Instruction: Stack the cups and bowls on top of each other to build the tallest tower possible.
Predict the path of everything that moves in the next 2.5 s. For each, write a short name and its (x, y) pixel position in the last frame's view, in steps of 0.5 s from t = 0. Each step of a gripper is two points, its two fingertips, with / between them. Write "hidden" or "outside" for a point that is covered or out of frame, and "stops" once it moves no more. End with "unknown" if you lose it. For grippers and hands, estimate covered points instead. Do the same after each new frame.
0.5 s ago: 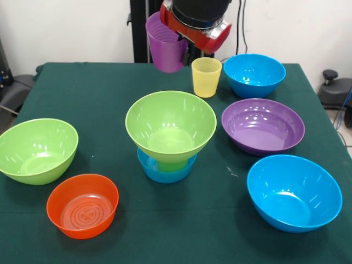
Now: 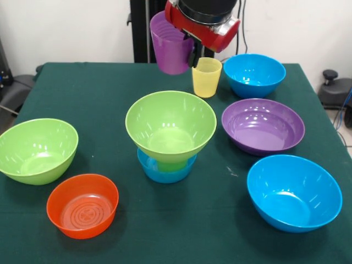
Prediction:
purple cup: (172, 43) (168, 48) (164, 58) (165, 69) (171, 82) (174, 90)
gripper: (188, 66)/(188, 66) (186, 72)/(186, 72) (182, 84)/(182, 84) (183, 94)/(183, 94) (189, 107)/(189, 107) (191, 117)/(191, 117)

